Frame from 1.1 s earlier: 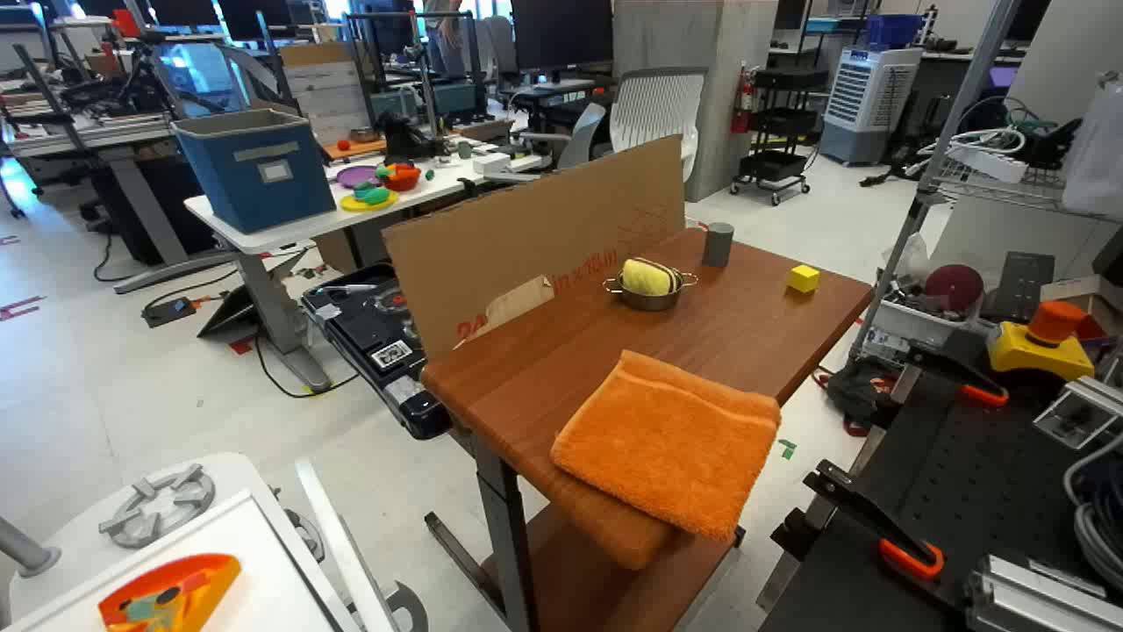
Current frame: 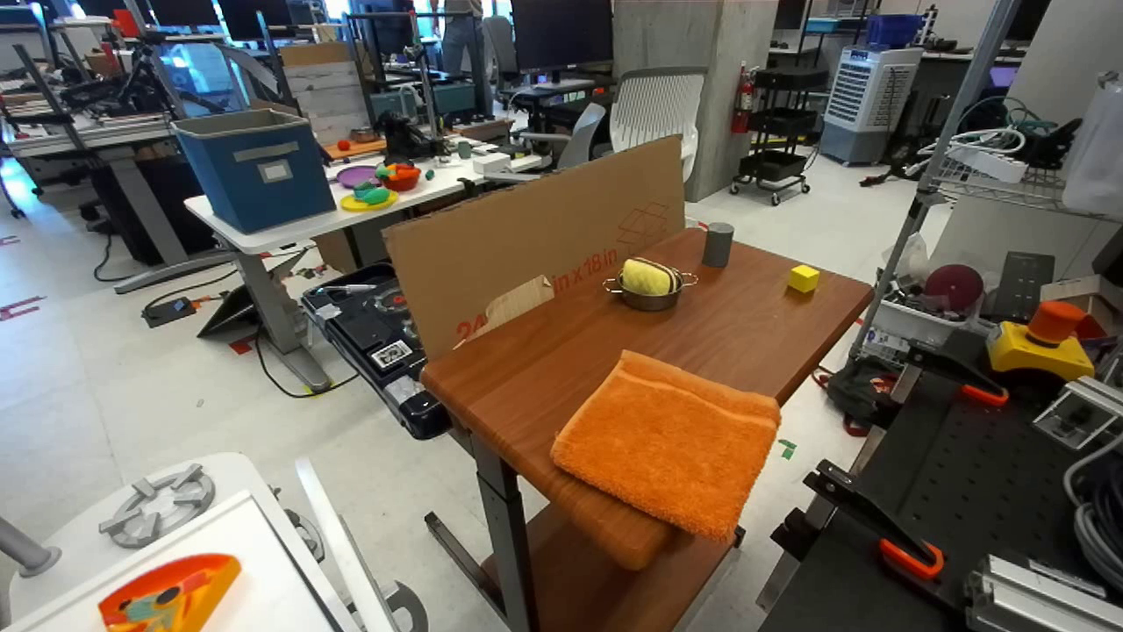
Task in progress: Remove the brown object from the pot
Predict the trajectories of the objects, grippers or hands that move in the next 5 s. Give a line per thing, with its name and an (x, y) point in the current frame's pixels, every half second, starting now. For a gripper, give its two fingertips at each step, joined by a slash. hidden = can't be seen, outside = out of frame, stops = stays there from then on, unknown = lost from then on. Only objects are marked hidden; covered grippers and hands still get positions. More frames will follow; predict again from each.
yellow and brown sponge: (649, 279) (649, 279) (649, 279) (649, 279) (649, 279) (649, 279) (649, 279) (649, 279) (656, 280) (665, 282) (704, 227)
gripper: outside outside outside (900, 94)/(876, 105) (785, 130)/(743, 144) (737, 194)/(690, 208) (718, 236)/(669, 252) (693, 255)/(644, 272) (671, 264)/(633, 277) (671, 280)/(660, 284) (704, 224)/(698, 226)

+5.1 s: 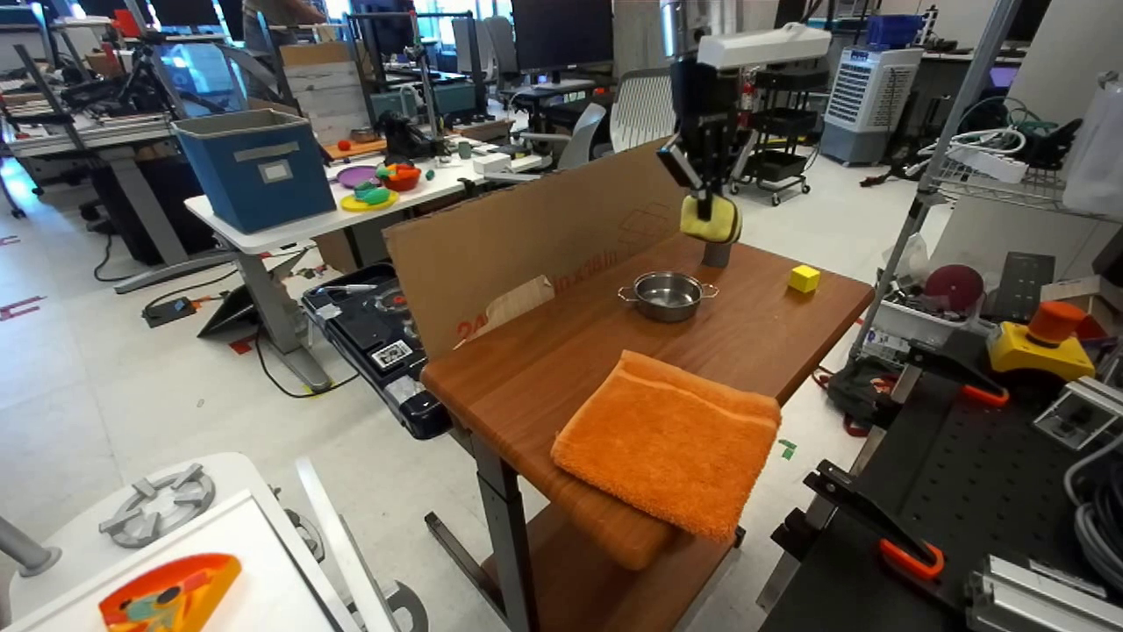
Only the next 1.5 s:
yellow and brown sponge: (711, 218) (794, 236) (789, 278) (775, 301)
gripper: (716, 216)/(709, 218) (803, 231)/(797, 233) (795, 277)/(789, 278) (794, 294)/(765, 306)

